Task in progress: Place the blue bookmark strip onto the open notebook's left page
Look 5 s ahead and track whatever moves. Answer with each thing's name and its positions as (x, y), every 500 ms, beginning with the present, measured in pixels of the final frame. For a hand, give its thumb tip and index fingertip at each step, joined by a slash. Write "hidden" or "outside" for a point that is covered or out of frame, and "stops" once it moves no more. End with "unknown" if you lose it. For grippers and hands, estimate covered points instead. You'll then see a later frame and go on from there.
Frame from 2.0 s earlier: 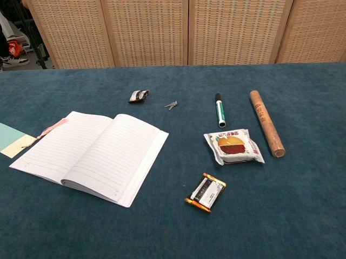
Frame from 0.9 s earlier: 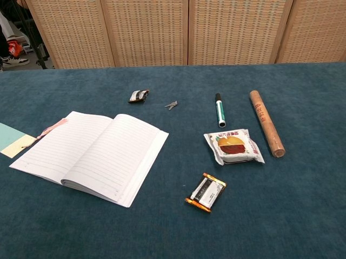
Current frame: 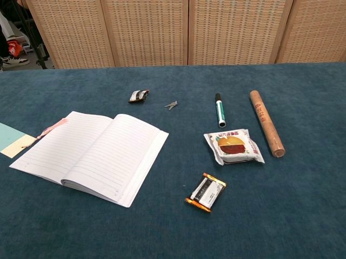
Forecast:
left robot hand: outside outside outside outside (0, 135)/(2, 121) (0, 136)/(4, 122) (0, 137)/(13, 125) (0, 137)/(15, 127) (0, 137)/(15, 129) (0, 136)/(15, 129) (0, 131)/(12, 124)

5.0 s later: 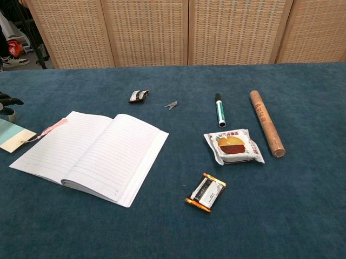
blue bookmark with pink tassel: (7, 133) (5, 119) (4, 116) (4, 115) (5, 118) (15, 121) (32, 128) (40, 132) (45, 130) (50, 128) (57, 128)
left robot hand: (0, 132)/(12, 125) (0, 117)/(7, 109) (0, 114)/(4, 108) (0, 120)/(5, 109) (0, 126)/(13, 112) (2, 135)/(24, 117) (28, 140)/(42, 125) (40, 139)/(50, 128) (49, 132)/(56, 126) (55, 129)/(60, 124) (62, 129)/(66, 125)

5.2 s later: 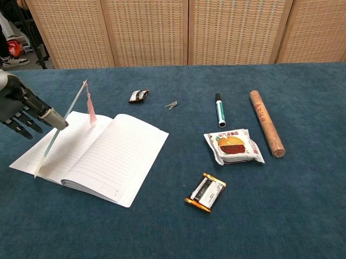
blue bookmark with pink tassel: (60, 128) (70, 144) (70, 144) (70, 144) (70, 144) (70, 144) (70, 144) (70, 144) (68, 145) (64, 148) (65, 147)
left robot hand: (64, 128)/(68, 125) (64, 122)/(67, 117) (61, 107)/(73, 97) (37, 106)/(65, 79) (14, 139)/(64, 101) (13, 149)/(67, 117) (24, 152)/(76, 123) (42, 153)/(91, 126) (45, 157)/(93, 130) (42, 160)/(88, 133) (46, 161)/(87, 132)

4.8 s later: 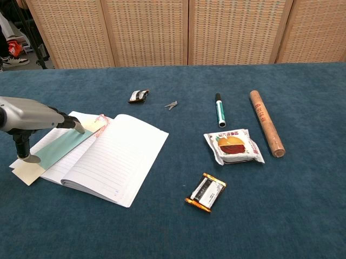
blue bookmark with pink tassel: (62, 148) (69, 146) (70, 146) (69, 146) (69, 146) (69, 146) (69, 146) (69, 146) (69, 146) (69, 147) (76, 145)
left robot hand: (40, 161)/(84, 133) (54, 161)/(92, 132) (60, 163)/(94, 132) (67, 162)/(95, 129) (73, 157)/(98, 123) (56, 149)/(92, 113) (6, 179)/(58, 140) (0, 188)/(47, 152) (0, 194)/(39, 159) (0, 202)/(41, 167) (0, 201)/(51, 167)

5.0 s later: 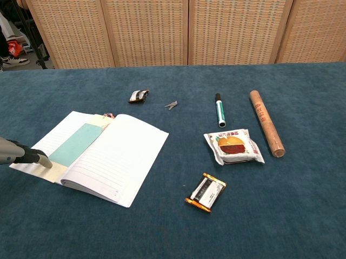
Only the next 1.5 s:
left robot hand: (0, 201)/(51, 167) (0, 202)/(58, 168) (0, 168)/(52, 131) outside

